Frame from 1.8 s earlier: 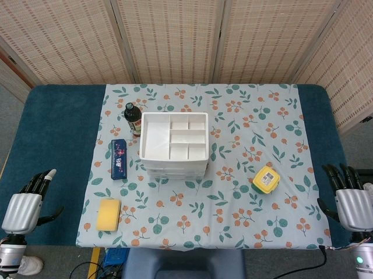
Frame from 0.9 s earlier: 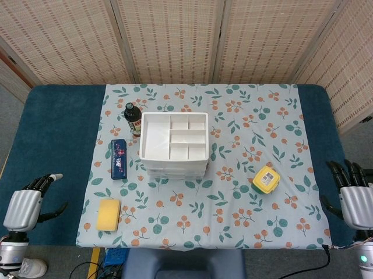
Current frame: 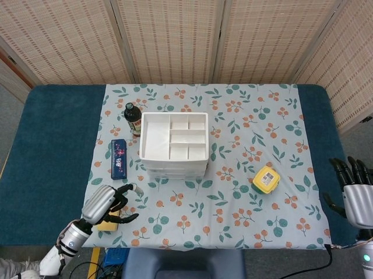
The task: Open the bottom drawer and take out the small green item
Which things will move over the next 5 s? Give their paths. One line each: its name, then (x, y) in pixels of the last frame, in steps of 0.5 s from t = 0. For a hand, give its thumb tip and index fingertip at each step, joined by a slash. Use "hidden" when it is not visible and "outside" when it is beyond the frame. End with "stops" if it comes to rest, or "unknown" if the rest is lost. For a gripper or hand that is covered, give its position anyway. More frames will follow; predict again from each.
left robot hand: (138, 214)/(142, 194) (166, 214)/(170, 188) (185, 213)/(186, 186) (187, 206)/(185, 184) (185, 196)/(182, 178) (183, 189)/(179, 174) (182, 186)/(178, 173) (181, 183)/(177, 173) (180, 180)/(176, 171) stops
right robot hand: (325, 194)/(330, 159) (326, 194)/(333, 159) (328, 193)/(335, 158) (327, 192)/(334, 158) (327, 192)/(334, 158) (328, 193)/(335, 158) (329, 194)/(336, 159) (331, 194)/(338, 160) stops

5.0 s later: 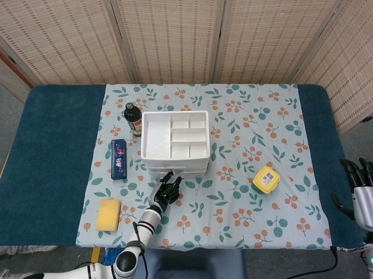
clear plastic drawer: (177, 163) (177, 164) (178, 166) (179, 169) stops
left robot hand: (180, 178)/(177, 170) (181, 180)/(178, 173) (180, 183)/(177, 176) (180, 187)/(177, 180) (178, 193)/(174, 184) (176, 203)/(173, 190) (171, 206)/(173, 188) (165, 200)/(167, 179) (165, 198)/(165, 176) (166, 197)/(167, 176) (168, 198)/(169, 177)

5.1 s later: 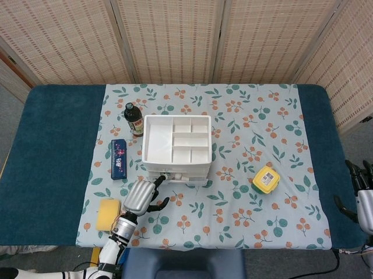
clear plastic drawer: (178, 170) (178, 170) (178, 174) (178, 180) (178, 184) (179, 187) stops
small green circuit board: (165, 174) (165, 174) (165, 176) (164, 181) (165, 185) (165, 188) (166, 189) (166, 189) hidden hidden hidden
left robot hand: (168, 198)/(170, 177) (171, 198)/(170, 179) (172, 201)/(172, 183) (171, 207)/(171, 189) (172, 212)/(173, 194) (173, 217)/(174, 198) (170, 220)/(175, 198) (166, 208)/(175, 190) (167, 198)/(181, 189) (167, 194)/(184, 190) (164, 192)/(183, 189)
right robot hand: (336, 196)/(346, 161) (337, 196)/(347, 161) (336, 196)/(346, 161) (335, 195)/(346, 161) (336, 195)/(347, 161) (337, 195)/(349, 161) (338, 194)/(351, 159) (340, 192)/(352, 156) (342, 190)/(354, 154) stops

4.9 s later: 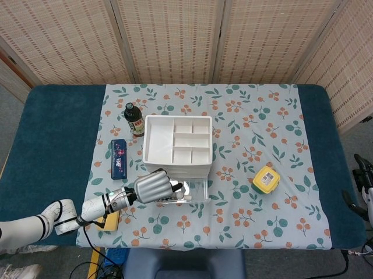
left robot hand: (164, 192)/(183, 189) (164, 192)/(183, 189) (164, 193)/(182, 190) (166, 193)/(182, 192) (170, 194)/(184, 194) (167, 193)/(181, 194) (169, 194)/(181, 195) (170, 194)/(181, 194) (172, 194)/(182, 194) (173, 193)/(184, 193) (171, 191)/(181, 190)
right robot hand: (344, 191)/(356, 155) (344, 192)/(356, 155) (345, 193)/(357, 156) (346, 194)/(359, 156) (347, 194)/(361, 157) (347, 194)/(361, 157) (348, 194)/(362, 158) stops

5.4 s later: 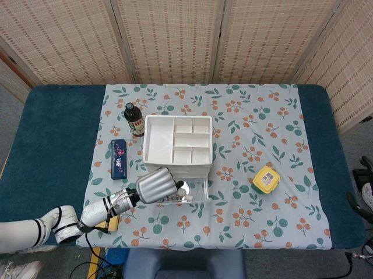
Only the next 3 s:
small green circuit board: hidden (136, 185) (121, 182) (126, 183) (131, 185) stops
left robot hand: (166, 190)/(177, 188) (133, 190)/(143, 179) (118, 188)/(126, 174) (122, 186)/(129, 168) (106, 181)/(108, 156) (78, 187)/(73, 159) (58, 199)/(47, 169)
right robot hand: (349, 193)/(363, 156) (346, 193)/(360, 156) (345, 194)/(359, 157) (343, 192)/(357, 155) (340, 192)/(352, 157) (331, 196)/(338, 162) (320, 201)/(325, 168)

